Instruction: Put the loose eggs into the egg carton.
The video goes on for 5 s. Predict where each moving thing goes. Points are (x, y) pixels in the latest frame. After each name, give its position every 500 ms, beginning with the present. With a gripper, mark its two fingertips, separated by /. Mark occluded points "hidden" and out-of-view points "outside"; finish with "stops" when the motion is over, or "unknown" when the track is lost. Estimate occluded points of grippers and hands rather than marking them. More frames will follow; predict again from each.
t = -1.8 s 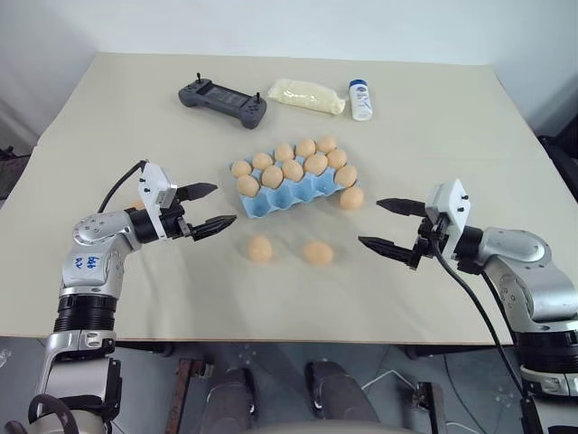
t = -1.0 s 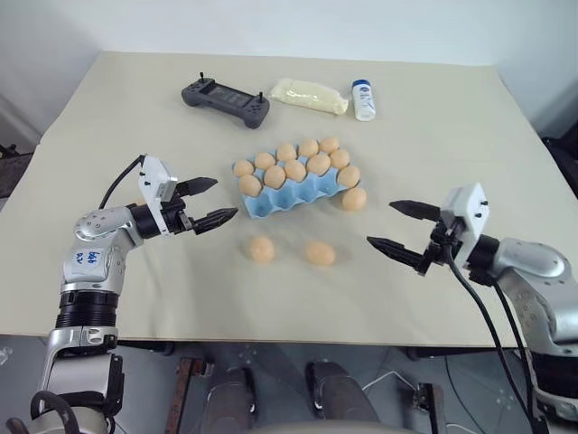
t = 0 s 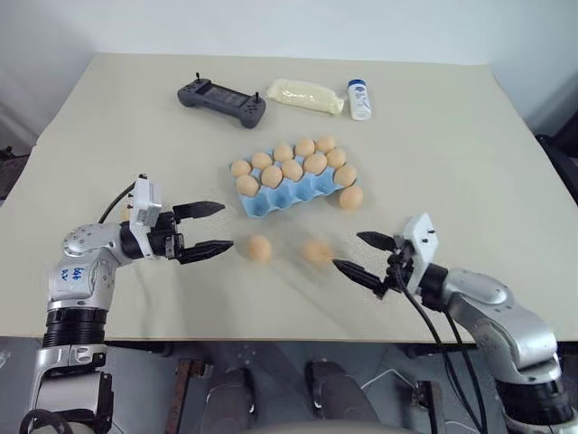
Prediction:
brown egg: (317, 252) (315, 251) (314, 247) (321, 177) (312, 166) (303, 180) (309, 181) stops
brown egg: (350, 197) (349, 197) (345, 196) (343, 196) (332, 195) (328, 195) (336, 195) (339, 195) (338, 195) (337, 193) (341, 191)
brown egg: (259, 248) (258, 248) (255, 249) (254, 249) (246, 251) (241, 252) (247, 251) stops
brown egg: (135, 214) (135, 215) (133, 215) (130, 217) (120, 222) (115, 225) (122, 221) stops
left gripper: (226, 206)/(234, 243) (221, 213)/(230, 250) (217, 226)/(227, 264) (218, 224)/(230, 261) (218, 221)/(232, 257) (218, 218)/(233, 255) (213, 215)/(229, 251) (212, 213)/(228, 247) (212, 211)/(228, 246) (209, 211)/(227, 248) (207, 212)/(225, 248)
right gripper: (356, 234)/(332, 260) (322, 236)/(302, 264) (315, 235)/(300, 253) (324, 166)/(307, 180) (319, 156)/(300, 170) (313, 147)/(287, 173) (367, 190)/(341, 218) (383, 199)/(356, 226) (364, 180)/(336, 201) (349, 176)/(323, 192) (347, 183)/(322, 195)

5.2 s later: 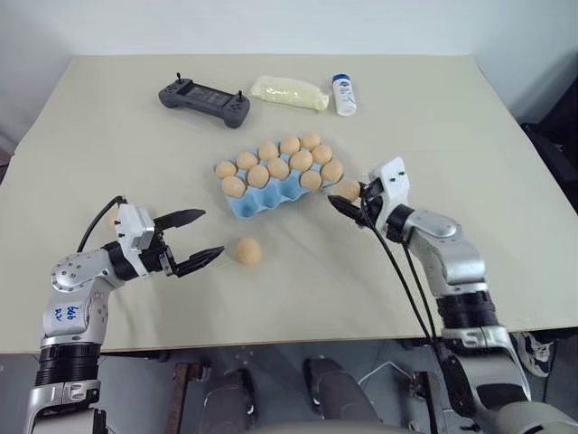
brown egg: (311, 181) hidden (299, 180) (303, 180) (303, 181) (307, 183) (312, 183) (318, 184) stops
brown egg: (347, 191) (294, 165) (278, 186) (280, 187) (281, 188) (285, 189) (290, 189) (295, 190) stops
brown egg: (248, 250) (247, 251) (238, 253) (242, 252) (244, 253) (247, 252) (252, 252) (257, 251) (279, 201) (293, 189) (289, 221)
brown egg: (124, 217) (118, 220) (110, 226) (115, 225) (117, 228) (122, 223) (127, 221) (133, 218) stops
left gripper: (206, 212)/(225, 247) (206, 210)/(226, 245) (204, 212)/(224, 248) (176, 193)/(208, 223) (187, 202)/(228, 219) (219, 231)/(264, 245) (237, 236)/(273, 250) (250, 241)/(276, 255) (268, 192)/(298, 203) (280, 174)/(313, 185) (274, 174)/(314, 187)
right gripper: (353, 183)/(328, 196) (300, 156)/(275, 172) (285, 158)/(260, 182) (310, 156)/(293, 192) (341, 203)/(342, 241) (336, 201)/(339, 239) (337, 204)/(340, 244) (338, 209)/(341, 250) (345, 204)/(346, 245) (351, 203)/(351, 243) (353, 201)/(351, 240)

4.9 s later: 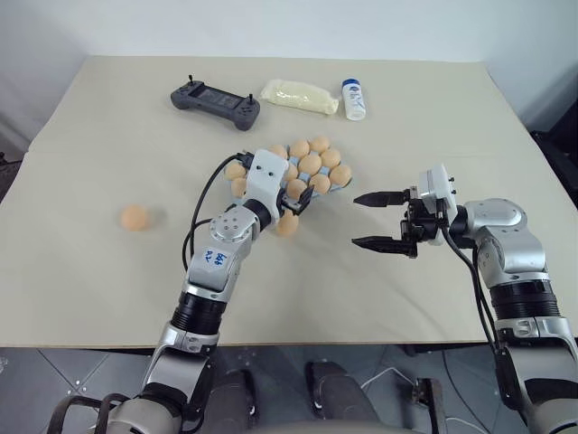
brown egg: (285, 222) (306, 216) (313, 215) (322, 221) (333, 228) (339, 231) (327, 219) (281, 169) (284, 187) (287, 184) (282, 194)
left gripper: (275, 173)/(314, 185) (269, 179)/(311, 192) (295, 193)/(336, 211) (315, 204)/(354, 224) (327, 213)/(359, 230) (334, 219)/(357, 233) (322, 209)/(345, 220) (273, 157)/(303, 165) (276, 177)/(303, 187) (280, 175)/(306, 185) (274, 174)/(307, 186)
right gripper: (353, 201)/(351, 241) (353, 200)/(351, 240) (371, 206)/(367, 244) (378, 210)/(373, 248) (377, 210)/(372, 249) (377, 209)/(371, 247) (377, 208)/(370, 245) (377, 205)/(370, 243) (370, 202)/(364, 239) stops

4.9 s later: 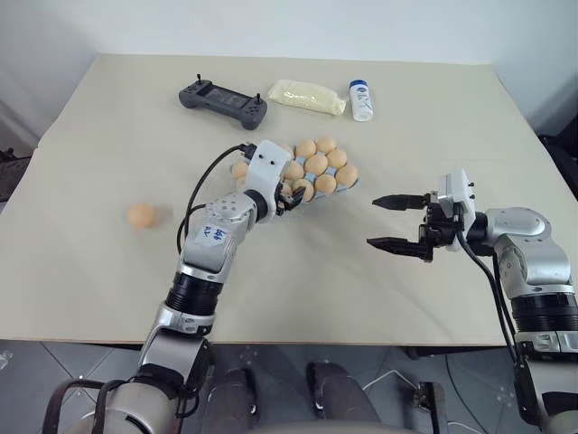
brown egg: (141, 215) (140, 215) (142, 215) (142, 215) (140, 216) (139, 217) (137, 215) (188, 175) (236, 164) (256, 190) (251, 206)
left gripper: (275, 175)/(306, 186) (270, 172)/(309, 186) (231, 201)/(266, 225) (110, 207)/(157, 214) (108, 190)/(156, 191) (113, 198)/(157, 200) (118, 205)/(152, 207) (175, 169)/(203, 174) (226, 157)/(253, 167) (250, 180)/(275, 195) (215, 157)/(244, 179)
right gripper: (372, 203)/(367, 241) (372, 203)/(367, 241) (368, 197)/(365, 236) (365, 195)/(362, 233) (357, 190)/(356, 230) (355, 192)/(355, 232) (355, 195)/(355, 235) (358, 198)/(357, 238) (364, 201)/(361, 241) (371, 203)/(364, 242) (372, 193)/(365, 232)

